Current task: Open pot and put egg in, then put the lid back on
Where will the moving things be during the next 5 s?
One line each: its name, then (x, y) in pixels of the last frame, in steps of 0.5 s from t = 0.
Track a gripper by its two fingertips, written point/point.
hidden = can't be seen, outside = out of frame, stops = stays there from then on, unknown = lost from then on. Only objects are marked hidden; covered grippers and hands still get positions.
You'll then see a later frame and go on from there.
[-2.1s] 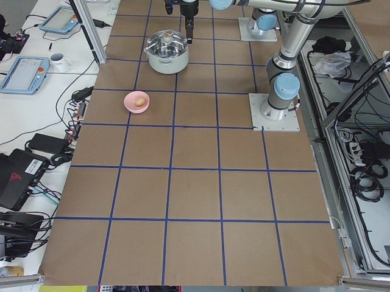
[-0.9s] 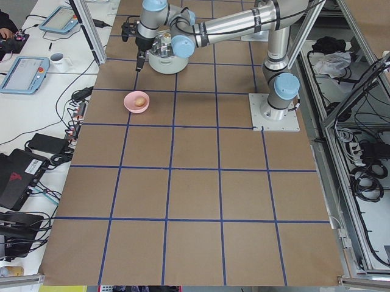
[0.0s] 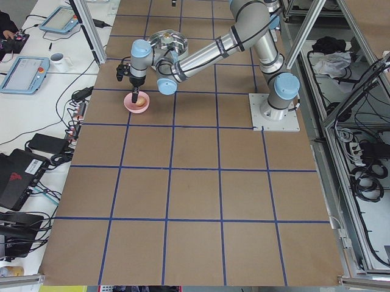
brown egg: (140, 102) (140, 102) (140, 102) (140, 102) (140, 102) (140, 102) (140, 101) (139, 98) (138, 95) (149, 76) (161, 54)
robot's left gripper: (134, 103)/(136, 90) (136, 107)/(137, 94) (138, 107)/(139, 95) (139, 108)/(141, 96) (140, 109)/(142, 98) (141, 109)/(143, 100) (141, 108)/(142, 100) (141, 107)/(142, 101) (138, 100)/(140, 94) (148, 79)/(149, 73) (163, 59)/(163, 53)
robot's right gripper: (173, 6)/outside (169, 10)/(169, 3) (167, 15)/(168, 8) (164, 26)/(166, 18) (164, 33)/(166, 25) (164, 39)/(167, 30) (165, 40)/(167, 31) (165, 41)/(168, 32) (167, 42)/(169, 34) (170, 41)/(172, 35) (173, 34)/(173, 30)

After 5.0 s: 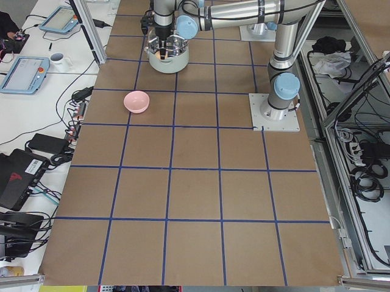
brown egg: (161, 55) (162, 50) (162, 45) (164, 44) (165, 48) (166, 51) (167, 52) (167, 53) (166, 54) (165, 54) hidden
glass pot lid: (168, 38) (168, 28) (168, 18) (168, 13) (168, 11) (168, 10) (168, 11) (167, 11) (167, 16) (166, 24) (166, 30)
robot's left gripper: (162, 60)/(162, 54) (167, 56)/(167, 50) (166, 53)/(165, 47) (166, 46)/(165, 40) (168, 48)/(167, 42) (168, 47)/(167, 37) (168, 45)/(166, 34) (172, 49)/(170, 39) (185, 49)/(182, 38) (188, 48)/(186, 36) (187, 48)/(187, 35)
robot's right gripper: (172, 35)/(173, 31) (174, 20)/(174, 16) outside outside outside outside outside outside (175, 3)/outside (171, 19)/(172, 15) (169, 32)/(169, 28)

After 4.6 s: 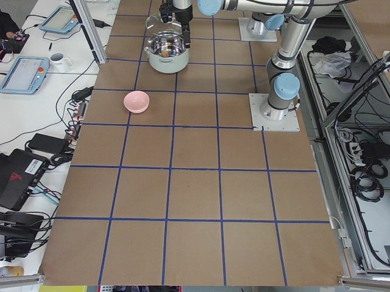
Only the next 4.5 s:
glass pot lid: (166, 25) (166, 31) (167, 37) (167, 42) stops
robot's right gripper: (170, 22)/(171, 18) (169, 33)/(170, 29) (170, 37)/(170, 33) (171, 39)/(171, 35) (170, 40)/(171, 36) (170, 40)/(170, 35) (170, 38)/(170, 30) (172, 24)/(172, 16) outside outside

